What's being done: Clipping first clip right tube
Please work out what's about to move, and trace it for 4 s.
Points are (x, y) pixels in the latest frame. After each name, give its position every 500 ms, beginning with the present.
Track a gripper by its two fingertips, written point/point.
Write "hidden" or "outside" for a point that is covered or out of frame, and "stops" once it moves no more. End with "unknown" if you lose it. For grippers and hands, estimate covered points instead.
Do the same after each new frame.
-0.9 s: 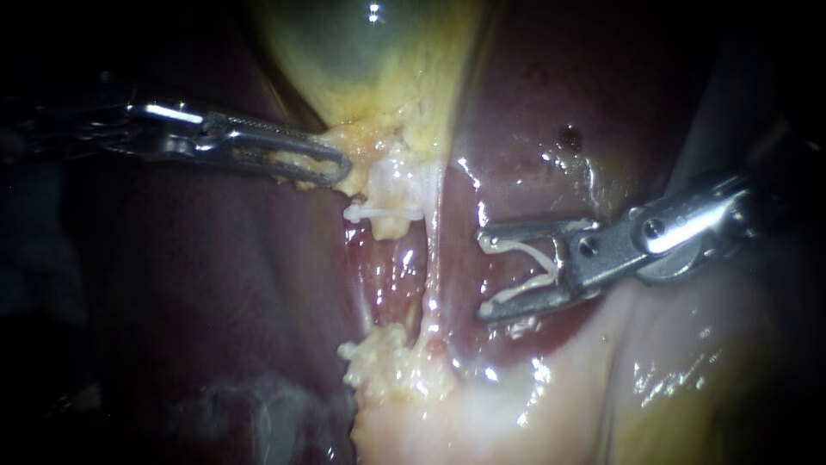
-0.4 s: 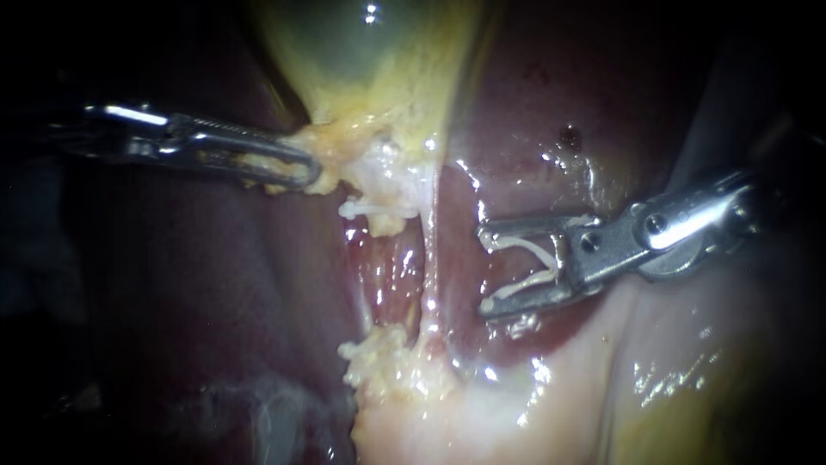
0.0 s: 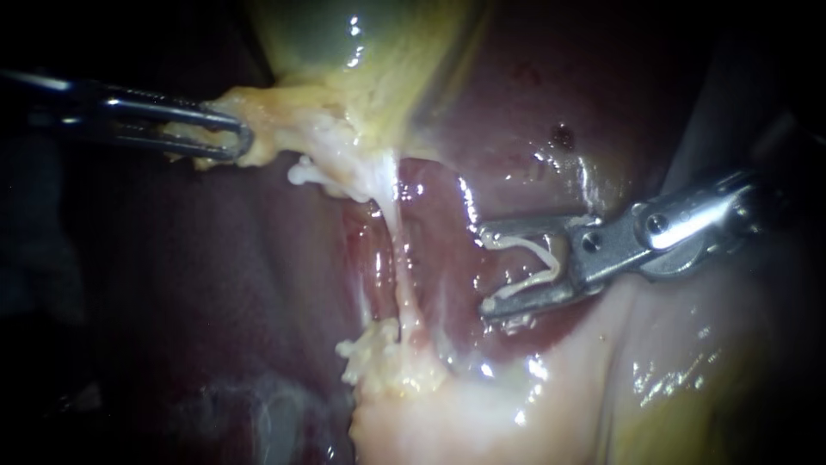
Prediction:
white surgical clip: (524, 271) (516, 274) (475, 305) (425, 312) (410, 316) (402, 327) (394, 349) (387, 354) (384, 344)
left gripper: (248, 129)/(249, 145) (254, 138)/(254, 154) (258, 143)/(259, 159) (261, 146)/(262, 162) stops
right gripper: (480, 231)/(483, 314) (472, 235)/(472, 314) (443, 275)/(434, 338) (398, 286)/(387, 343) (383, 290)/(371, 345) (373, 302)/(362, 359) (361, 323)/(353, 383) (351, 335)/(345, 379) (345, 334)/(341, 356)

